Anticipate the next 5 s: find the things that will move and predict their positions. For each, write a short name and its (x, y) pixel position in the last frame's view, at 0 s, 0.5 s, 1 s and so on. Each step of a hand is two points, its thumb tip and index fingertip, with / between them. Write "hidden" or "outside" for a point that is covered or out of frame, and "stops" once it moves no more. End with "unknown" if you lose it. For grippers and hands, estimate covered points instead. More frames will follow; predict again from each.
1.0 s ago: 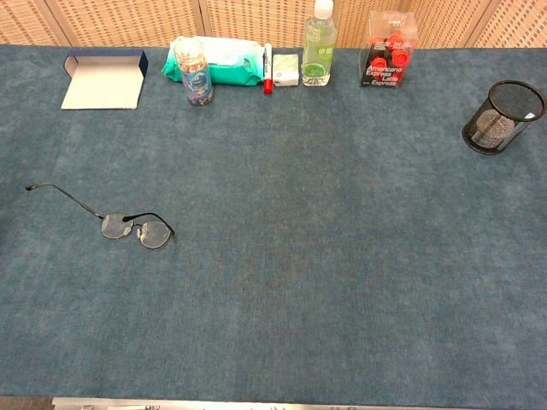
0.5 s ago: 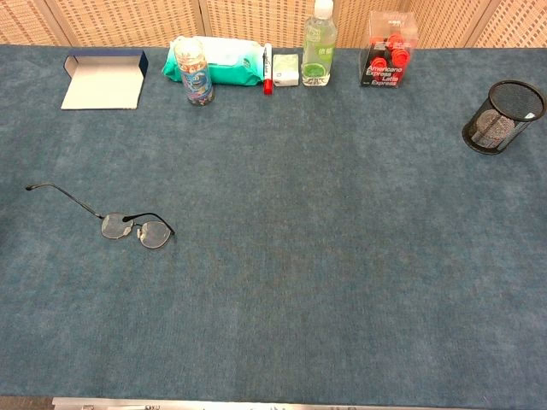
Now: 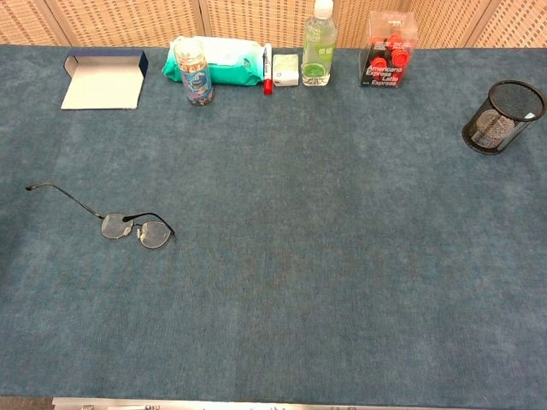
metal-framed eyeglasses: (121, 223) (121, 223) (121, 223) (124, 223) (128, 224) (134, 228) (135, 231) (130, 234) stops
five-fingered robot hand: outside outside (35, 179)/(51, 108) (54, 179)/(71, 108) (77, 181)/(96, 111) (104, 195)/(129, 129) (125, 210)/(154, 149) (137, 223)/(168, 166) (128, 217)/(157, 158) (98, 201)/(124, 130) (94, 224)/(125, 146)

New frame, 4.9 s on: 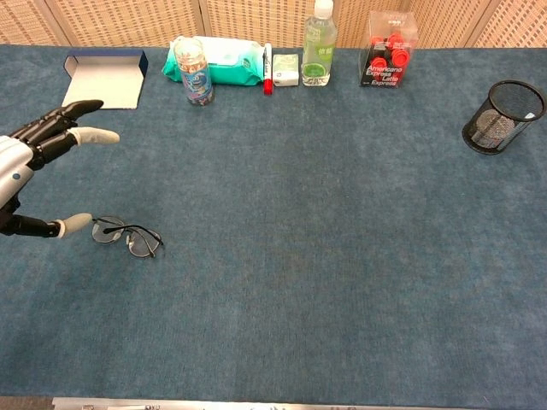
five-fingered robot hand: (91, 217)/(119, 138) (109, 254)/(151, 179) (144, 250)/(186, 176) (160, 234)/(198, 161) (150, 219)/(182, 146) (142, 212)/(171, 143) (134, 210)/(161, 143) (127, 209)/(152, 144) (122, 213)/(147, 151) (121, 219)/(148, 160) (122, 223)/(149, 167)

